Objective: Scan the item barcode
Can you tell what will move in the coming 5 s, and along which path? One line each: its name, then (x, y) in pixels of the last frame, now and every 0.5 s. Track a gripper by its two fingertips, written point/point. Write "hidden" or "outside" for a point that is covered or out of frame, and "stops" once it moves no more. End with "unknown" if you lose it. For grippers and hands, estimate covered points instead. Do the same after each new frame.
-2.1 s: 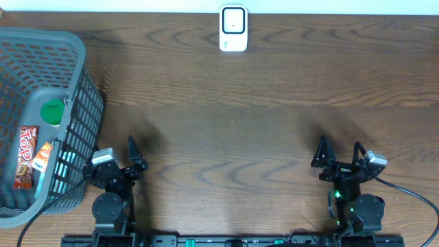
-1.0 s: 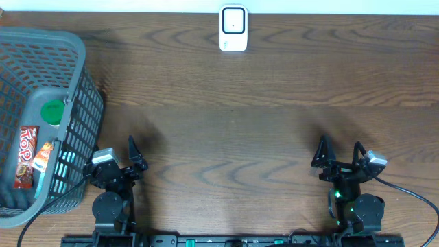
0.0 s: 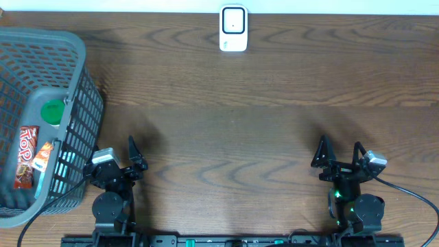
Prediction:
robot's left gripper: (98, 147)/(130, 138) (98, 147)/(130, 138) (98, 147)/(130, 138) (98, 147)/(130, 138) (98, 147)/(129, 137) (119, 142)/(150, 140) (115, 135)/(149, 133) (117, 95)/(150, 90) outside/(6, 83) (4, 114)/(23, 84) (25, 105)/(52, 85)

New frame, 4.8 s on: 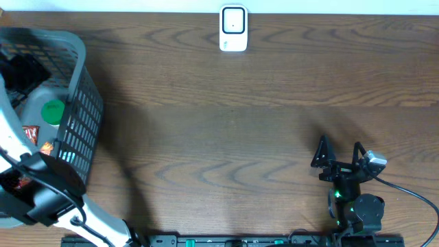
white jar with green lid: (54, 113) (54, 113) (54, 113) (54, 113) (54, 113) (50, 107) (40, 91) (98, 81) (201, 75) (228, 97) (242, 110)
robot's left gripper: (20, 102)/(46, 80) (34, 110)/(59, 91) (35, 112)/(60, 93) (41, 119)/(66, 100) (52, 128)/(76, 111) (57, 128)/(75, 115) (47, 120)/(66, 106) (55, 24)/(79, 13) (205, 64)/(227, 65) (219, 102)/(238, 106) (234, 112)/(254, 116)

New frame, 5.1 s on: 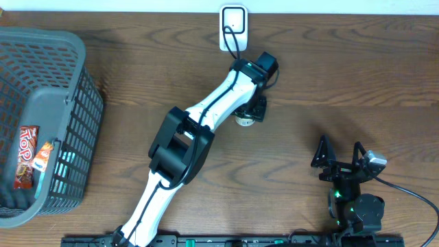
robot's left gripper: (236, 114)/(256, 118) (231, 108)/(259, 114) (65, 30)/(114, 16) (31, 142)/(55, 109) (41, 163)/(64, 133) (31, 175)/(51, 143) (40, 176)/(60, 146) (38, 173)/(57, 143) (40, 174)/(58, 144) (37, 177)/(54, 148) (40, 172)/(52, 152)

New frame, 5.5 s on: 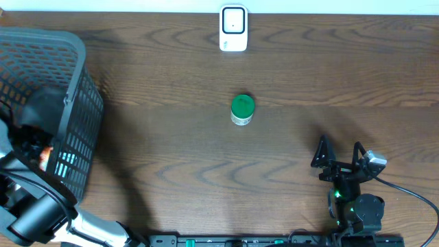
small orange and white packet: (43, 156) hidden hidden hidden hidden hidden (209, 123) stops
robot's left gripper: (39, 168)/(50, 149) (13, 119)/(22, 96) (96, 76)/(115, 61) (181, 103)/(202, 98) (195, 124)/(217, 120) (141, 44)/(180, 37) outside/(27, 90) (45, 143)/(71, 118) (47, 156)/(76, 136) (43, 164)/(74, 147) (36, 177)/(68, 163)

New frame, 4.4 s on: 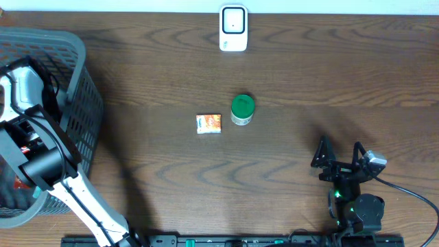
light teal pouch: (49, 173) (47, 174) (36, 185) (31, 165) (52, 128) (111, 63) (181, 46) (270, 100) (298, 131) stops
robot's left gripper: (43, 161)/(74, 144) (37, 174)/(70, 160) (53, 177)/(59, 175) (54, 173)/(55, 173) (24, 124)/(25, 123) (53, 55)/(54, 53) (220, 43)/(221, 43) (297, 105)/(298, 106) (297, 126)/(298, 127) stops

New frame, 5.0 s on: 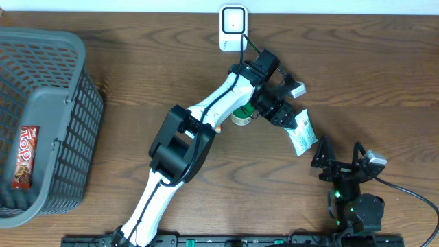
red candy bar: (25, 157) hidden hidden hidden hidden (25, 157) (26, 157) (27, 155) (26, 141) (14, 80) (145, 83)
robot's left gripper: (296, 126)/(296, 126) (288, 122)/(302, 129) (252, 46)/(282, 68) outside/(25, 90) (7, 137)/(37, 110) (10, 164)/(43, 145) (13, 168)/(47, 153) (25, 168)/(40, 161) (35, 158)/(36, 158) (11, 96)/(12, 94) (165, 83)/(167, 83)

